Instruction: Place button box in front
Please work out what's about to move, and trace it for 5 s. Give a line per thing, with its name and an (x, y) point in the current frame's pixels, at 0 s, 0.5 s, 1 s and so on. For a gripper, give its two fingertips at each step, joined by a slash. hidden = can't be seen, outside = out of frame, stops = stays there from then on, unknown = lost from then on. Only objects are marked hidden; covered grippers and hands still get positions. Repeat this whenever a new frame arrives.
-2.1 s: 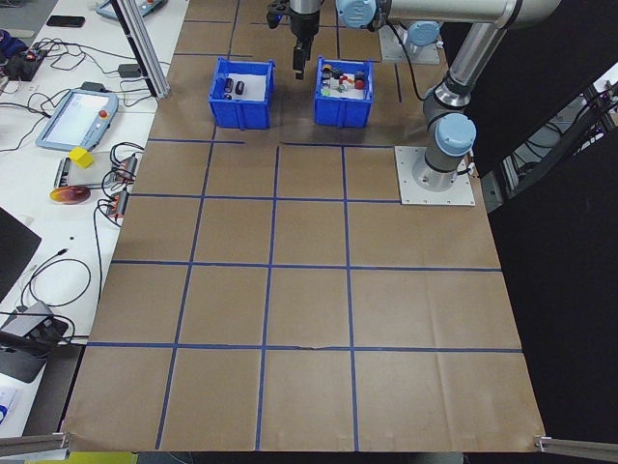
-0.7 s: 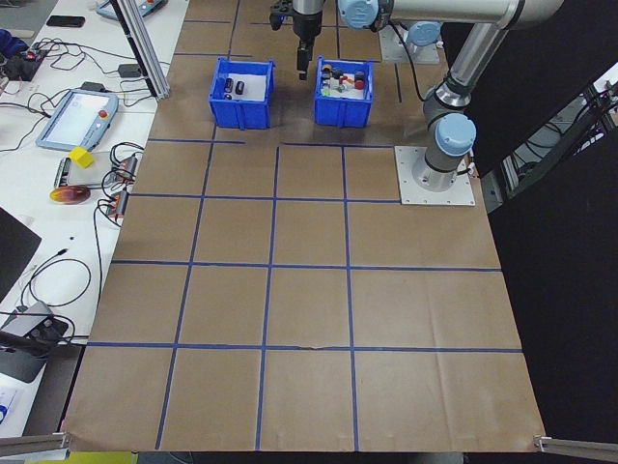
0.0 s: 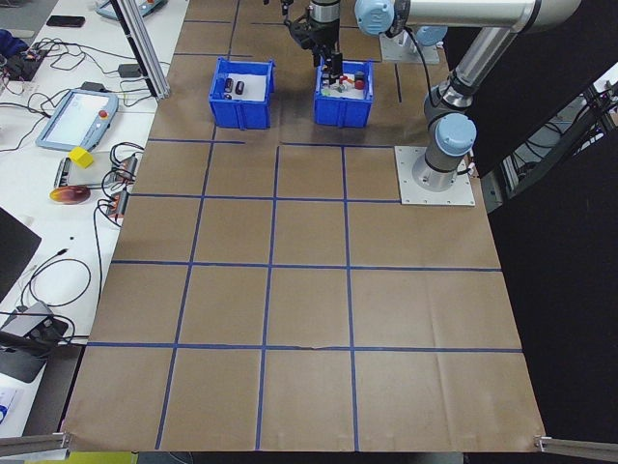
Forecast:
blue bin with colored buttons: (343, 93) (343, 93) (343, 93) (343, 93) (343, 93) (342, 92) (339, 91) (336, 90) (313, 89) (275, 87) (237, 85)
blue bin with black cylinders: (241, 94) (241, 94) (241, 94) (241, 94) (241, 94) (238, 84) (232, 60) (225, 37) (232, 23) (250, 15) (267, 7)
robot's left gripper: (329, 83)/(316, 68) (363, 78)/(338, 71) (380, 78)/(355, 77) (382, 85)/(359, 82) (380, 89)/(357, 86) (370, 93)/(357, 91) (367, 89)/(364, 89) (365, 86)/(365, 86) (343, 84)/(343, 84) (294, 79)/(294, 79) (264, 81)/(264, 81)
robot's right gripper: (285, 14)/(268, 3) (283, 32)/(261, 27) (281, 54)/(257, 51) (278, 73)/(254, 70) (275, 87)/(261, 86) (267, 85)/(265, 85) (261, 74)/(260, 74) (250, 35)/(249, 35) (256, 2)/(255, 2) outside outside

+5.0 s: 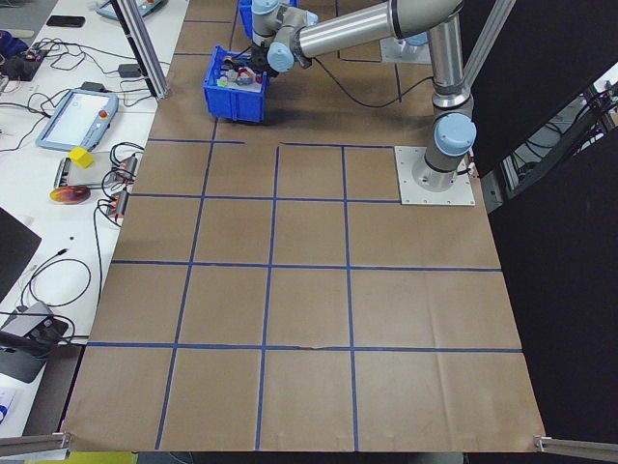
blue bin with black cylinders: (267, 7) (273, 3) (278, 0) (279, 1) (281, 3) (286, 7) (294, 12) (304, 19) (314, 32) (316, 47) (319, 63)
robot's left gripper: (264, 81)/(264, 81) (260, 81)/(260, 81) (263, 82)/(262, 82) (265, 83)/(263, 83) (273, 83)/(256, 80) (274, 80)/(254, 76) (282, 71)/(260, 64) (303, 75)/(284, 62) (311, 91)/(306, 72) (306, 91)/(311, 73) (308, 86)/(311, 67)
robot's right gripper: outside outside outside outside outside outside outside (330, 8)/(329, 8) (336, 20)/(334, 20) (340, 35)/(338, 34) (340, 53)/(338, 52)

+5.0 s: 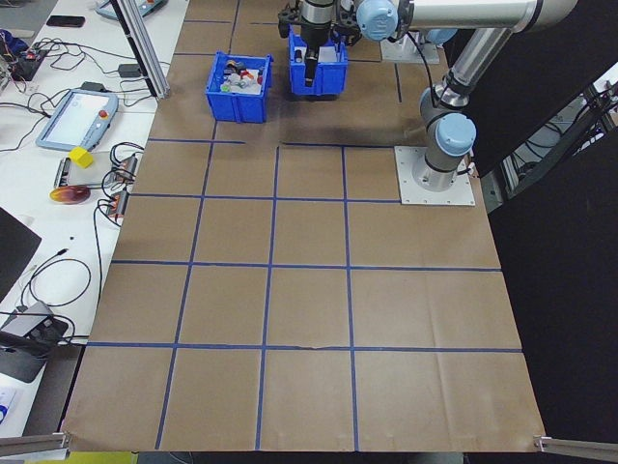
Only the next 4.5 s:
blue bin with black cylinders: (319, 63) (319, 73) (321, 76) stops
robot's left gripper: (308, 86)/(311, 67) (312, 76)/(316, 59) (302, 74)/(307, 57) (302, 74)/(307, 56) (312, 76)/(316, 58) stops
robot's right gripper: (340, 53)/(338, 52) (341, 63)/(338, 62) (352, 64)/(330, 59) (351, 57)/(329, 52) (342, 37)/(320, 30) (321, 16)/(303, 4) (309, 0)/outside outside stops

